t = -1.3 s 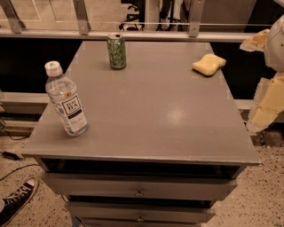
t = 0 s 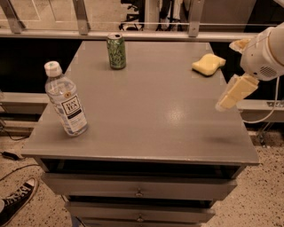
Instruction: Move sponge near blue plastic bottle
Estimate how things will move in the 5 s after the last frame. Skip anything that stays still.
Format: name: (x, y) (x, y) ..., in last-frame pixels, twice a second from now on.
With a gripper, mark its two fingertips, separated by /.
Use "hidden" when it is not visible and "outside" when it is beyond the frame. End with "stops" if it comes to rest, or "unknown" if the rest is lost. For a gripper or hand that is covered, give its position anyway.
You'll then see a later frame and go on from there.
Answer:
yellow sponge: (209, 65) (209, 65) (209, 65) (209, 65) (209, 65) (208, 65) (205, 66) (197, 66) (188, 66) (175, 72) (153, 87)
robot gripper: (218, 108)/(230, 46) (206, 95)/(223, 42) (194, 83)/(217, 39) (187, 74)/(214, 37) (190, 75)/(217, 42) (191, 75)/(209, 52) (189, 72)/(201, 57) (184, 68)/(191, 59) (175, 66)/(180, 59) (163, 73)/(166, 65) (141, 91)/(144, 82)

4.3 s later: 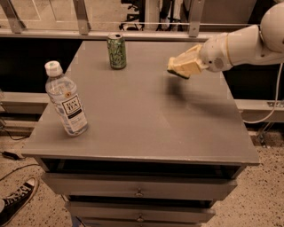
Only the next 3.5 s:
yellow sponge: (182, 67) (160, 82) (138, 97) (121, 111) (113, 122) (109, 129) stops
robot gripper: (170, 67)/(173, 59) (148, 85)/(152, 76) (126, 103)/(130, 93) (110, 119)/(112, 105) (104, 129)/(104, 110) (104, 144)/(98, 107) (114, 160)/(102, 91) (137, 132)/(132, 67)

